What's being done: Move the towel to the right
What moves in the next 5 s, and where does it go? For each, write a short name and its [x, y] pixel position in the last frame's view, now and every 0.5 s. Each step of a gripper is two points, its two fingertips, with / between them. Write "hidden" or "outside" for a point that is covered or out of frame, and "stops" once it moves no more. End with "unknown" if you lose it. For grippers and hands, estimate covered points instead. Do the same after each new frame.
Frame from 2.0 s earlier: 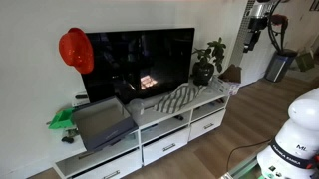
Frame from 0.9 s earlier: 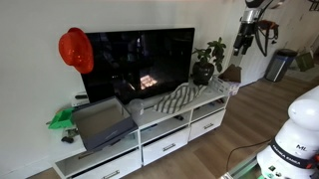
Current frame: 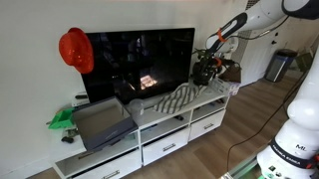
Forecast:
grey and white striped towel: [178, 98] [178, 98] [178, 98] [178, 98] [178, 98] [178, 98] [178, 98] [179, 98] [179, 98] [180, 97] [185, 93]
gripper: [214, 78]/[203, 78] [209, 82]/[199, 82] [208, 83]/[198, 82] [203, 89]/[194, 89] [199, 92]/[190, 92] [195, 93]/[186, 93] [192, 95]/[184, 94] [189, 96]/[186, 96] [188, 94]/[188, 94] [188, 90]/[188, 90] [191, 76]/[191, 76]

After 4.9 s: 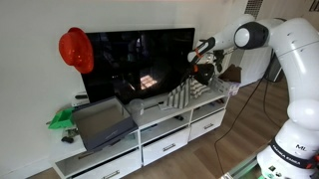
grey and white striped towel: [184, 93] [192, 87] [197, 82] [209, 80] [218, 84] [211, 87] [206, 87] [206, 89] stops
gripper: [191, 78]/[191, 78] [195, 68]/[194, 68] [203, 61]/[202, 61] [215, 57]/[214, 57] [222, 63]/[221, 63] [210, 68]/[210, 68] [201, 67]/[201, 67] [195, 77]/[195, 77] [194, 85]/[194, 85] [195, 92]/[195, 91] [197, 91]/[194, 90]

